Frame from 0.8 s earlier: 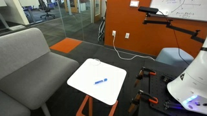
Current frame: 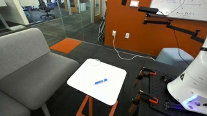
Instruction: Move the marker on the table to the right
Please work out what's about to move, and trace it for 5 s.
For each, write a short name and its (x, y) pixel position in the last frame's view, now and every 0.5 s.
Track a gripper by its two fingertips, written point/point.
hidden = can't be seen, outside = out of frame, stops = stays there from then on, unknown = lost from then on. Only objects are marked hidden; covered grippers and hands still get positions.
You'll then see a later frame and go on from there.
gripper: (123, 6)/(123, 6) (120, 35)/(122, 41) (115, 49)/(117, 58) (113, 57)/(116, 67) (113, 59)/(117, 70) (109, 74)/(113, 85) (104, 78)/(107, 87) (103, 78)/(106, 87) (96, 78)/(99, 87) (93, 81)/(94, 87) (92, 82)/(92, 85)

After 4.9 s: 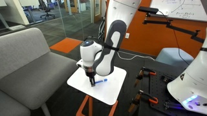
blue marker: (100, 82) (101, 79) (97, 72) (92, 63) (89, 54) hidden hidden hidden hidden hidden hidden
gripper: (92, 83)/(92, 85) (92, 80)/(93, 83) (85, 74)/(86, 77) (84, 56)/(83, 59) (83, 47)/(82, 50) (89, 53)/(88, 55) (89, 51)/(87, 53) (87, 50)/(84, 52) (86, 50)/(84, 53) (88, 51)/(86, 53) (90, 53)/(88, 55)

